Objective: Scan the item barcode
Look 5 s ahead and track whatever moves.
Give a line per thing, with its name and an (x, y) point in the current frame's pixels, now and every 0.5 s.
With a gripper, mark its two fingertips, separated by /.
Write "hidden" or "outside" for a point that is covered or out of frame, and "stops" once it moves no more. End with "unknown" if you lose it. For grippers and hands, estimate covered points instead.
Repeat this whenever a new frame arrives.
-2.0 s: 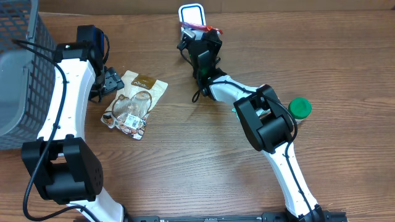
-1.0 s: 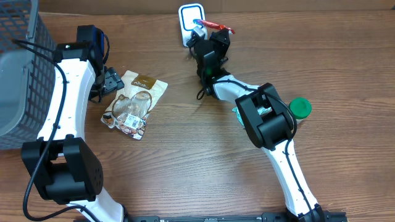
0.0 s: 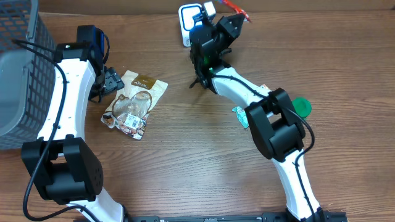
red stick packet: (233, 7) (216, 28) (236, 51) (257, 74) stops
beige snack pouch: (134, 104) (134, 104) (134, 104) (134, 104) (134, 104) (134, 104) (151, 103) (191, 102) (194, 101) (182, 108) (177, 111)
robot's right gripper: (244, 20)/(244, 20) (231, 37)/(231, 37) (267, 78)/(281, 73) (242, 78)/(272, 79) (161, 82)/(189, 78) (136, 108)/(160, 101) (159, 117)/(180, 112) (206, 113)/(231, 111) (219, 100)/(241, 103) (202, 126)/(223, 130) (171, 144)/(196, 142)

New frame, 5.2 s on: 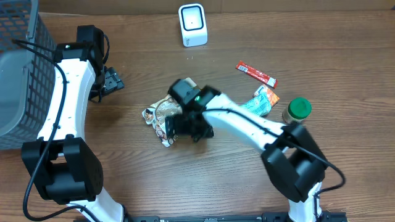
beige snack pouch: (177, 111) (177, 112) (177, 112) (189, 122) (189, 124) (189, 124) (191, 125) (192, 126) (192, 127) (194, 124) (200, 107)
robot's right gripper: (172, 137)/(200, 134) (180, 105)/(207, 98) (188, 112)/(214, 105) (199, 125)/(226, 122) (198, 119)/(227, 117) (200, 127)/(222, 125) (208, 129)/(212, 129) (208, 130)/(212, 129) (208, 131)/(212, 130) (213, 135)/(218, 135) (223, 113)/(228, 112)

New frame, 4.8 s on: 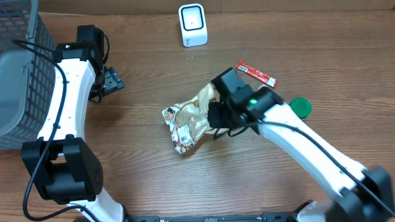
beige snack pouch: (197, 117) (204, 92) (202, 62) (200, 36) (199, 15) hidden (196, 4) (190, 9) (183, 15) (189, 37) (214, 82)
robot's right gripper: (215, 122)/(220, 121) (227, 97)/(232, 96) (224, 69)/(229, 66) (205, 39)/(208, 35) (211, 17)/(214, 14) outside (200, 10)/(203, 7) (187, 19)/(190, 16) (188, 28)/(190, 26) (188, 27)/(191, 24) (234, 69)/(238, 66)

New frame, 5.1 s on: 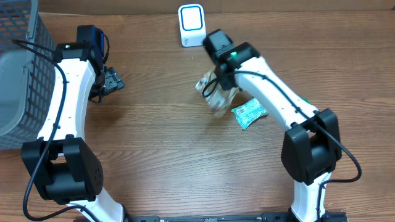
beige snack pouch: (219, 91) (223, 101) stops
robot's right gripper: (235, 82)/(249, 74) (241, 91)/(269, 80) (239, 87)/(267, 76) (239, 87)/(267, 76) (235, 88)/(262, 77) (236, 71)/(270, 58) (279, 72)/(327, 60) (313, 107)/(367, 94) (333, 142)/(387, 125) (317, 165)/(364, 147) (297, 153)/(339, 139)

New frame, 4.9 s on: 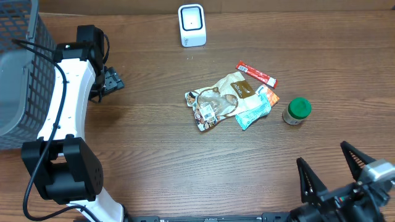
robot's right gripper: (300, 159)/(341, 143) (304, 138)/(348, 124) (285, 127)/(325, 114) (268, 127)/(302, 115) (261, 133)/(292, 123) stops

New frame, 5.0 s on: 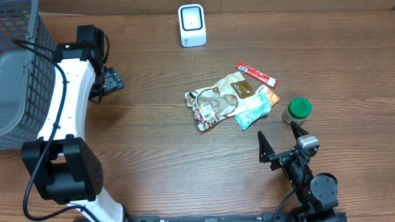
robot's left gripper: (83, 103)/(113, 90) (66, 92)/(101, 74) (60, 121)/(98, 101) (67, 133)/(105, 113) (84, 124)/(118, 110) (73, 115)/(111, 115) (67, 125)/(109, 133) (90, 118)/(128, 122) (105, 124)/(139, 125) (106, 129)/(139, 129) (105, 129)/(139, 129)

